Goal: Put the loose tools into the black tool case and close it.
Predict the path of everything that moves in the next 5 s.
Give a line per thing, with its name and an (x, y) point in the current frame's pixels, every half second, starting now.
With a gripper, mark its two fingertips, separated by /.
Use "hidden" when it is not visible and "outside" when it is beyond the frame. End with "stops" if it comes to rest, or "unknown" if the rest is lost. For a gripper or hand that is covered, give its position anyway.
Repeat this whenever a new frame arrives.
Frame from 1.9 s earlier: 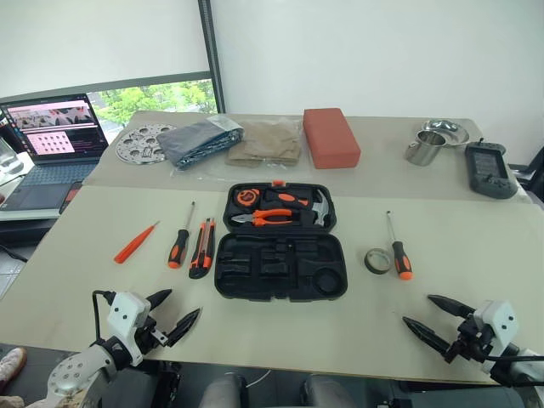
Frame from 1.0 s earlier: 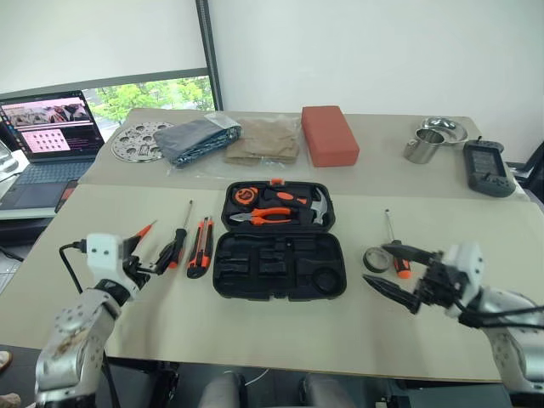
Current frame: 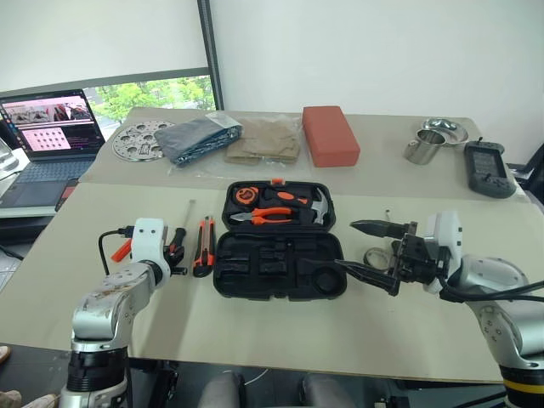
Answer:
black and orange screwdriver: (178, 239) (185, 228) (237, 211) (256, 232) (262, 239) stops
left gripper: (168, 247)/(183, 247) (176, 236)/(188, 238) (225, 213)/(229, 220) (239, 229)/(238, 238) (250, 229)/(247, 241) (263, 216)/(262, 228) (272, 213)/(272, 219) (274, 224)/(274, 229) (276, 231)/(275, 237) (262, 194)/(266, 224) (243, 199)/(252, 243)
right gripper: (349, 224)/(334, 260) (354, 223)/(341, 260) (384, 222)/(370, 258) (416, 243)/(400, 278) (433, 251)/(414, 287) (433, 250)/(414, 286) (433, 249)/(415, 286) (435, 251)/(416, 287) (438, 251)/(417, 285) (428, 236)/(398, 256) (422, 236)/(390, 244)

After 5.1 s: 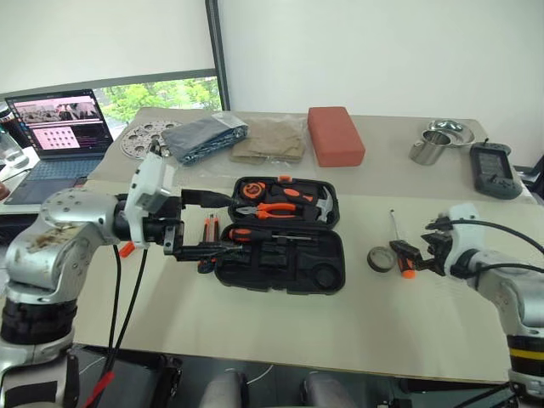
black and orange screwdriver: (402, 252) (407, 250) (405, 249) (392, 249) (387, 249) (380, 233) (365, 213) (338, 226) (311, 240) (295, 248) (294, 248)
orange voltage tester pen: (139, 240) (139, 240) (139, 240) (139, 240) (139, 240) (134, 241) (127, 243) stops
black tape roll: (378, 260) (378, 258) (378, 258) (375, 258) (370, 258) (367, 258) stops
left gripper: (239, 202)/(249, 249) (241, 212)/(242, 261) (243, 215)/(243, 264) (243, 214)/(244, 263) (243, 214)/(244, 263) (237, 215)/(239, 263) (226, 216)/(230, 262) (211, 218)/(218, 265) (197, 220)/(206, 267) (188, 222)/(199, 269) (189, 223)/(200, 269)
right gripper: (421, 236)/(389, 243) (414, 243)/(397, 242) (411, 242)/(395, 242) (397, 241)/(383, 241) (392, 242)/(376, 242) (377, 223)/(369, 227) (359, 204)/(354, 210) (332, 218)/(328, 225) (305, 232)/(303, 241) (285, 238)/(286, 251) (278, 232)/(279, 242)

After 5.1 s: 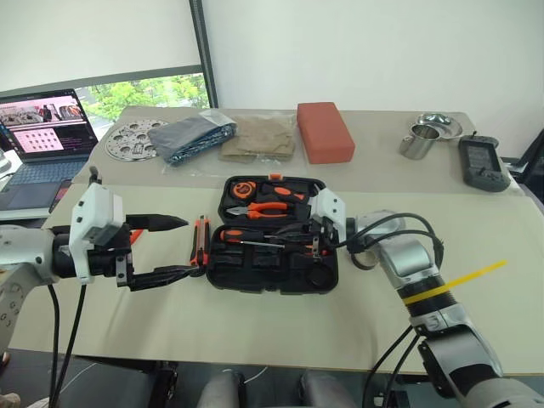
orange voltage tester pen: (127, 243) (127, 243) (127, 243) (127, 243) (129, 242) (133, 241) (137, 238) (144, 235) (212, 216) (260, 248) (256, 249)
left gripper: (189, 223)/(200, 269) (190, 223)/(201, 269) (188, 224)/(199, 269) (149, 221)/(172, 252) (120, 225)/(148, 244) (110, 235)/(139, 250) (124, 237)/(146, 248) (142, 235)/(148, 240) (205, 214)/(207, 221) (249, 245)/(245, 253) (245, 246)/(242, 254)
right gripper: (276, 230)/(277, 240) (280, 242)/(280, 247) (278, 242)/(278, 247) (283, 219)/(278, 241) (325, 211)/(315, 247) (388, 224)/(375, 264) (407, 242)/(394, 283) (409, 245)/(394, 285) (409, 244)/(395, 283) (407, 246)/(393, 286) (408, 248)/(392, 287)

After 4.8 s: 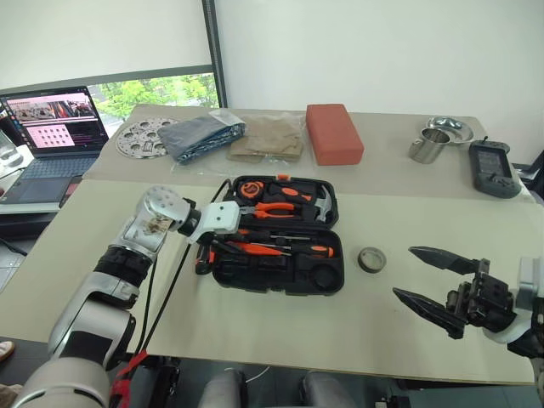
left gripper: (246, 246)/(242, 254) (245, 246)/(242, 255) (244, 247)/(241, 256) (247, 243)/(236, 264) (258, 237)/(252, 251) (267, 234)/(267, 239) (259, 242)/(258, 247) (258, 245)/(256, 249) (241, 218)/(241, 222) (198, 216)/(231, 229) (197, 230)/(225, 236)
right gripper: (408, 248)/(393, 288) (408, 247)/(392, 286) (408, 248)/(391, 288) (408, 250)/(391, 289) (407, 249)/(390, 288) (406, 247)/(389, 287) (406, 248)/(389, 288) (405, 247)/(388, 286) (397, 249)/(379, 286) (386, 237)/(371, 276) (385, 238)/(371, 277)

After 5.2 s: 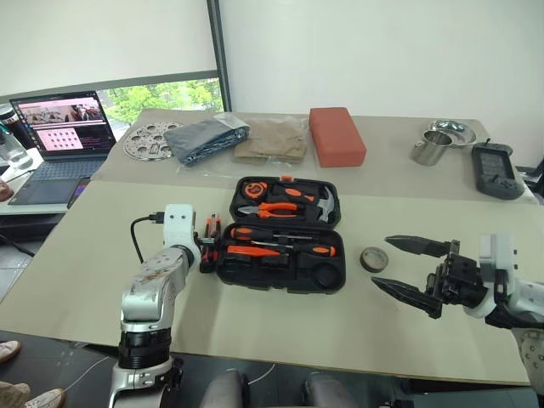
orange and black utility knife: (211, 245) (210, 245) (199, 245) (186, 237) (225, 223) (262, 250) (264, 266) (266, 266) (265, 270) stops
left gripper: (197, 236)/(222, 238) (201, 236)/(219, 238) (194, 234)/(207, 236) (183, 226)/(194, 229) (230, 210)/(232, 218) (272, 239)/(267, 248) (273, 255)/(266, 264) (275, 257)/(269, 265) (274, 262)/(269, 272) (278, 260)/(271, 273) (296, 241)/(287, 254)
right gripper: (384, 239)/(371, 277) (384, 240)/(370, 277) (384, 241)/(369, 278) (383, 241)/(368, 278) (385, 242)/(370, 279) (395, 254)/(378, 293) (400, 258)/(381, 296) (400, 257)/(382, 297) (400, 256)/(383, 295) stops

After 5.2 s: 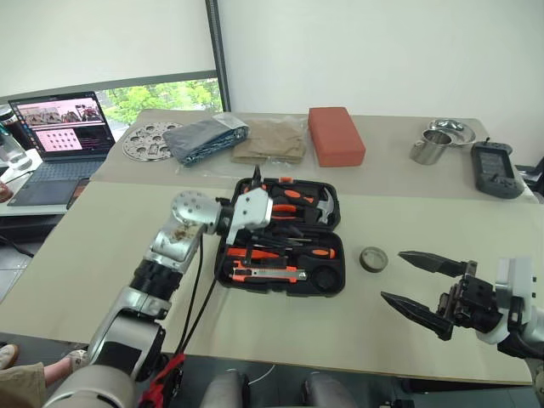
black tape roll: (371, 259) (371, 259) (371, 259) (371, 259) (371, 259) (370, 258) (357, 258) (332, 262) (322, 274) (323, 276) (324, 278)
left gripper: (303, 233)/(293, 247) (284, 265)/(282, 269) (279, 270)/(277, 275) (278, 270)/(276, 275) (274, 220)/(268, 252) (253, 225)/(254, 266) (240, 227)/(244, 275) (239, 227)/(242, 274) stops
right gripper: (398, 253)/(380, 292) (397, 255)/(380, 294) (398, 255)/(380, 294) (396, 250)/(378, 287) (387, 253)/(372, 287) (373, 256)/(365, 274) (354, 259)/(351, 267) (330, 265)/(327, 275) (315, 273)/(313, 285) (308, 272)/(306, 280) (300, 270)/(299, 275)

